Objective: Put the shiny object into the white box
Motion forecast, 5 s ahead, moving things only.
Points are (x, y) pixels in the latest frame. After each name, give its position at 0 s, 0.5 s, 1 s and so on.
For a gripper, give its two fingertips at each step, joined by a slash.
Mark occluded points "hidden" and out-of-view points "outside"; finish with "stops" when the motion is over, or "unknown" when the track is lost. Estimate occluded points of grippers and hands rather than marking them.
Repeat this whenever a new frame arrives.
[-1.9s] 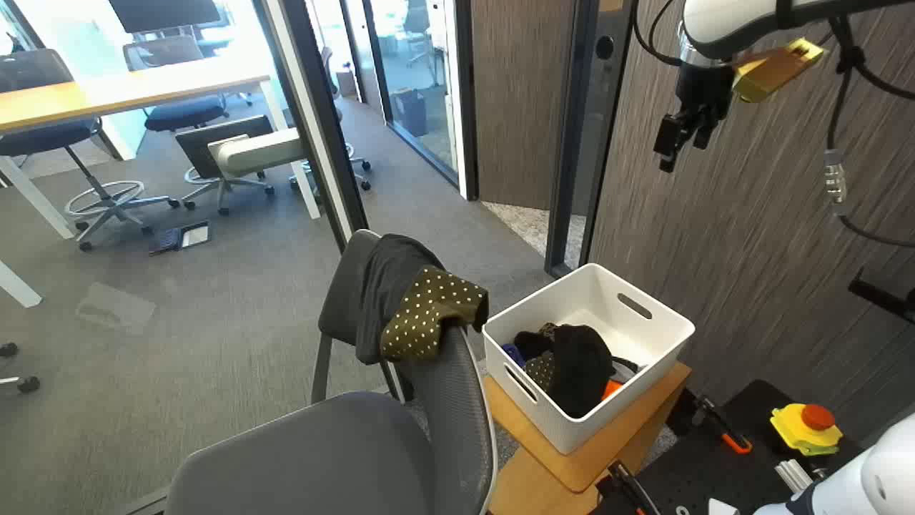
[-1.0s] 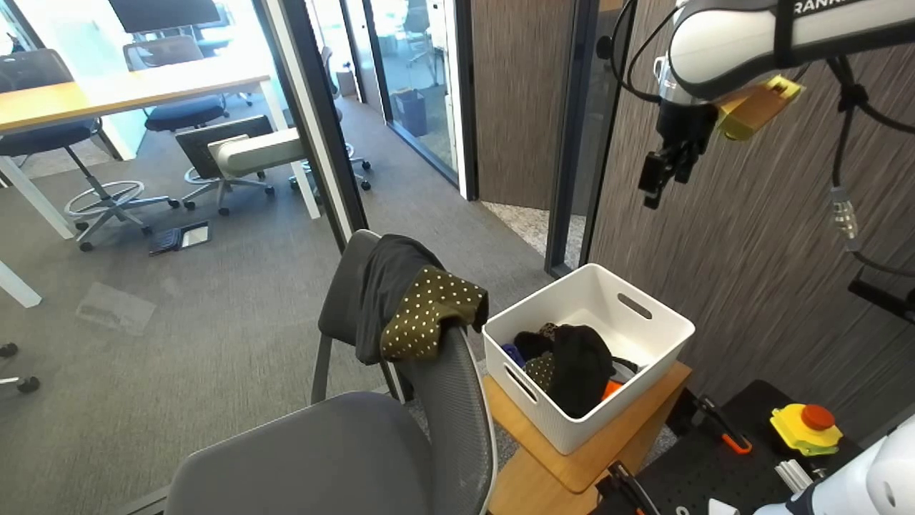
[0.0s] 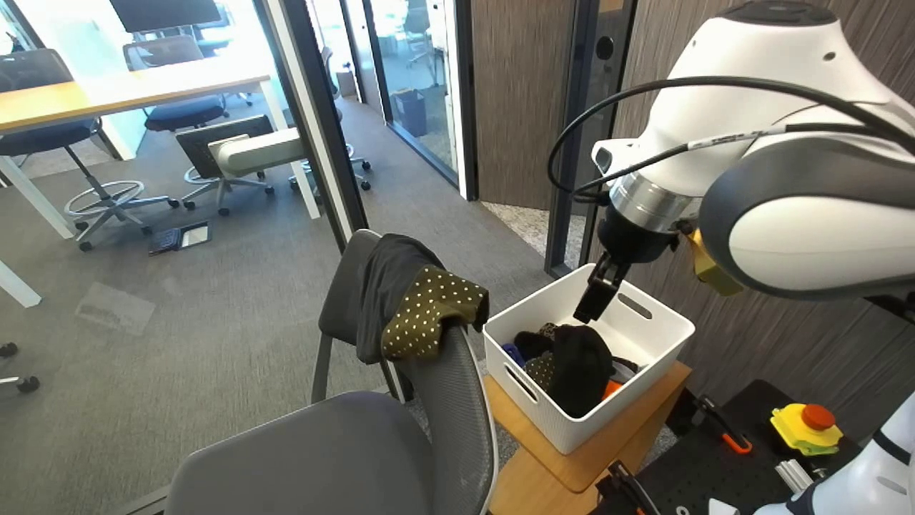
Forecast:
olive polka-dot cloth: (429, 312) (429, 312) (429, 312) (428, 312) (426, 310) (423, 307) (422, 302) (422, 294) (422, 246) (514, 182) (550, 195)
gripper: (602, 274)/(583, 316) (562, 310)/(544, 356) (532, 313)/(509, 354) (496, 300)/(470, 344) (488, 269)/(462, 314) (484, 265)/(459, 304) (470, 278)/(461, 292) (466, 269)/(465, 270) (476, 210)/(475, 211) (541, 142)/(540, 142) (580, 155)/(578, 155)

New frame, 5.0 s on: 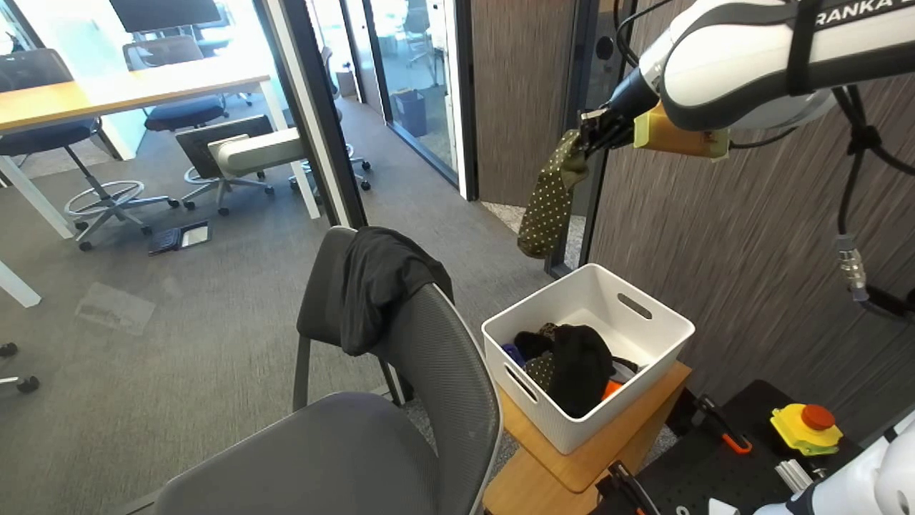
olive polka-dot cloth: (550, 195) (594, 226) (597, 279) (616, 308) (610, 320) (604, 331) stops
gripper: (580, 155)/(578, 155) (612, 194)/(611, 193) (624, 249)/(623, 249) (631, 285)/(630, 285) (628, 311)/(626, 311) (618, 324)/(617, 324) (612, 328)/(611, 328) (616, 328)/(601, 327) (632, 311)/(593, 308) (661, 269)/(613, 271) (711, 243)/(659, 259)

